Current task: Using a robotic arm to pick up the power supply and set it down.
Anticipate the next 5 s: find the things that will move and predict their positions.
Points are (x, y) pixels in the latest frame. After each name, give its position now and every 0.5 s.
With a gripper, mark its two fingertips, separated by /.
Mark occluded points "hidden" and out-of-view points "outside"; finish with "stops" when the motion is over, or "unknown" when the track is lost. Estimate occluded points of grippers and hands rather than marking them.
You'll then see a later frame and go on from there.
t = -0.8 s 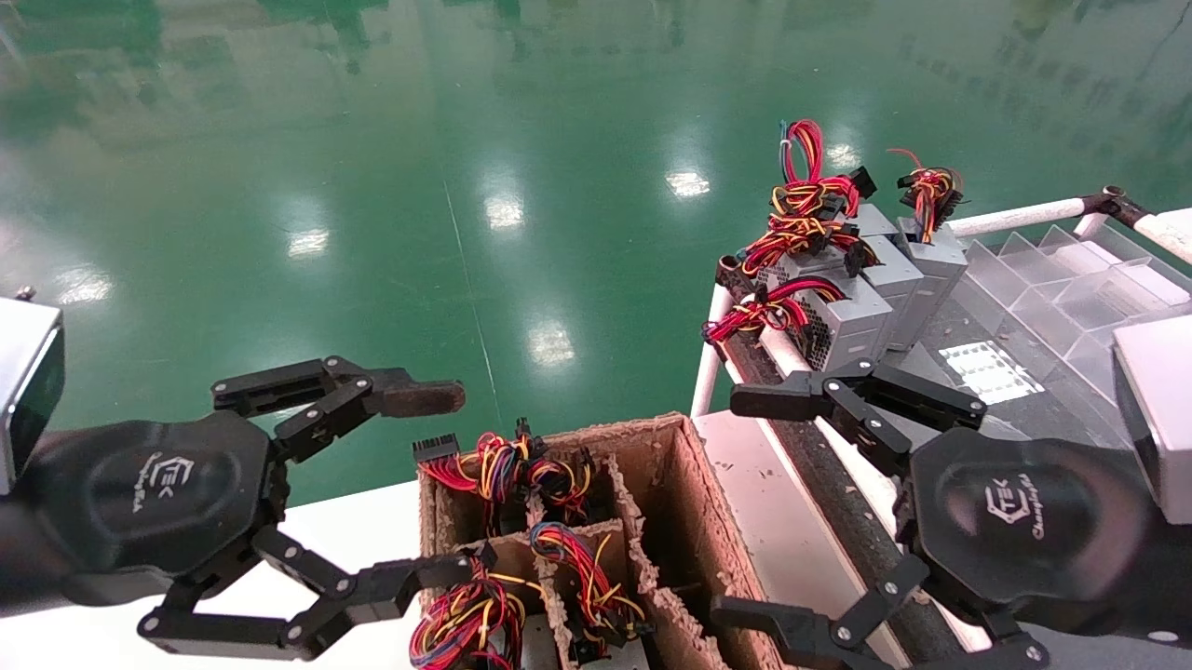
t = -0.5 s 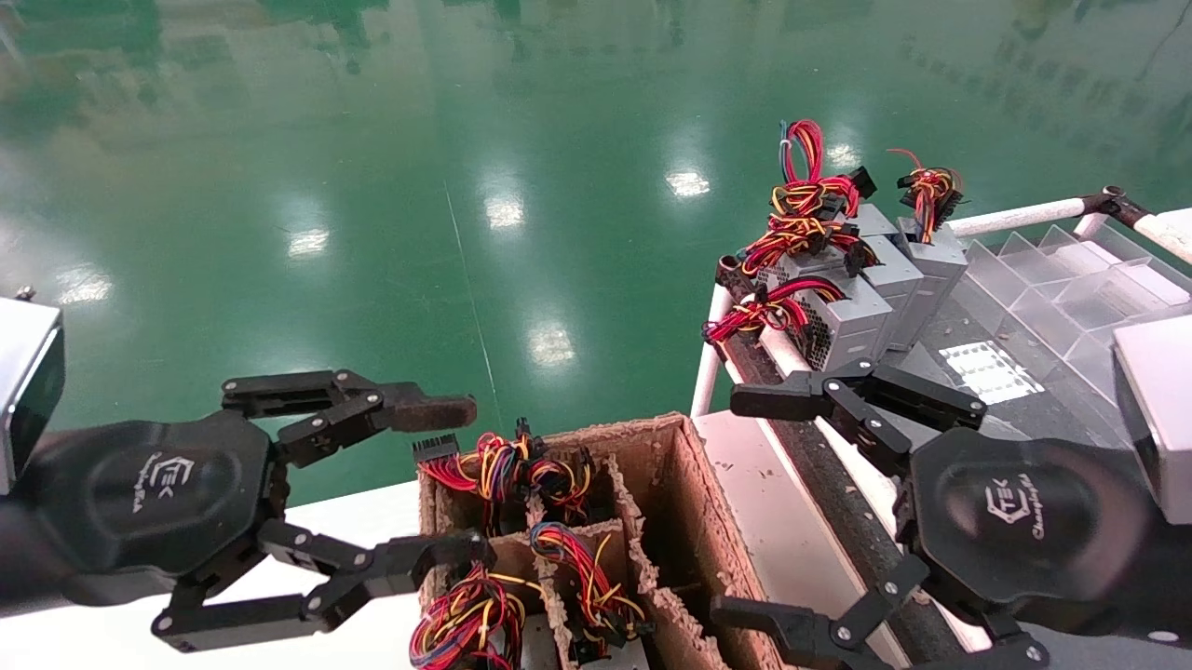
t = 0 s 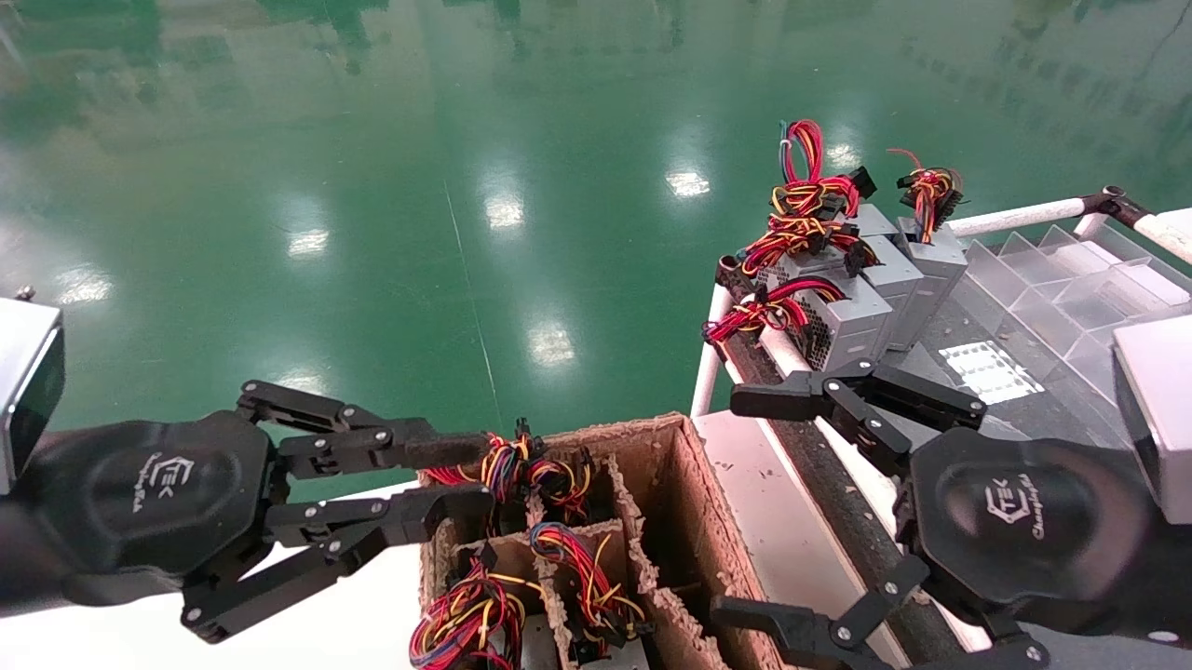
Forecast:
gray power supply with colored cables: (602, 629) (602, 629) (602, 629) (602, 629) (602, 629) (602, 629) (602, 629) (602, 631) (608, 597) (624, 549) (702, 428)
robot's left gripper: (487, 507)/(487, 441) (491, 480)/(491, 465) (491, 483)/(491, 462) (485, 513)/(485, 435) (466, 561)/(467, 400) (451, 585)/(455, 387) stops
robot's right gripper: (719, 606)/(730, 439) (719, 607)/(729, 439) (684, 582)/(702, 440) (617, 606)/(642, 486) (544, 640)/(570, 535) (525, 604)/(552, 520) (525, 578)/(542, 530) (536, 572)/(542, 556) (546, 532)/(549, 523) (591, 414)/(594, 405) (722, 227)/(726, 219)

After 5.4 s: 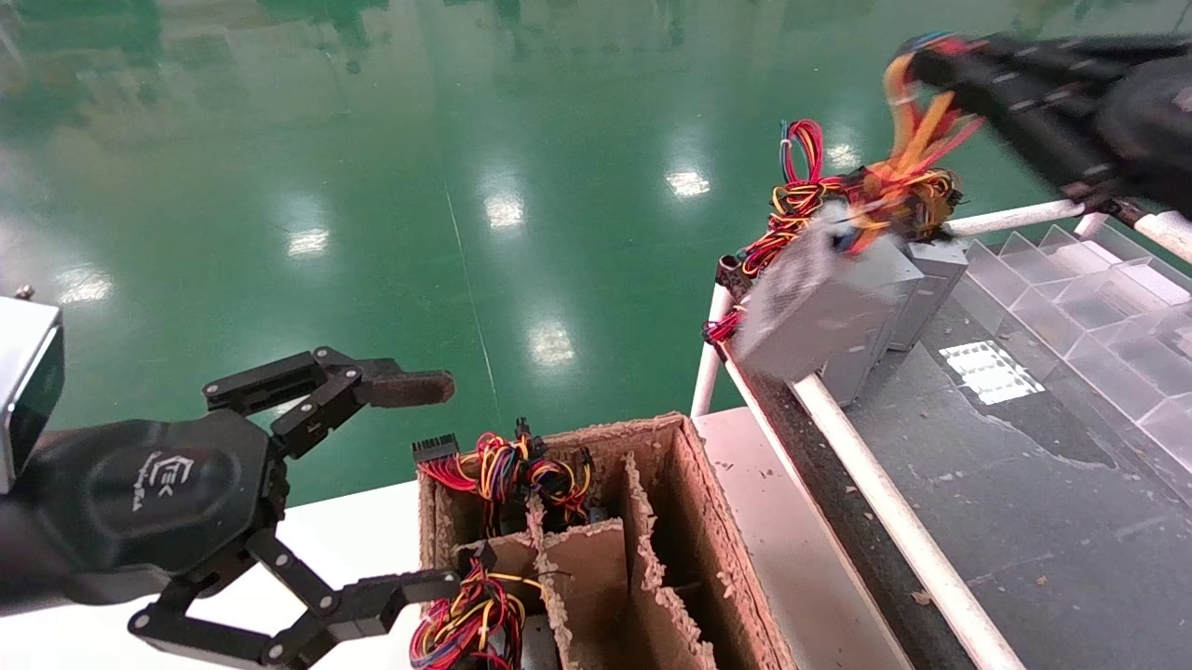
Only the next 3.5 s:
gray power supply with colored cables: (842, 266) (1008, 354) (967, 406) (923, 395) (888, 367) stops
robot's right gripper: (898, 105)/(904, 97) (1060, 156)/(1067, 149) (1014, 252)/(1019, 246) (920, 240)/(925, 234) (891, 239)/(896, 232) (898, 243)/(909, 228) (903, 195)/(936, 149) (869, 252)/(911, 175)

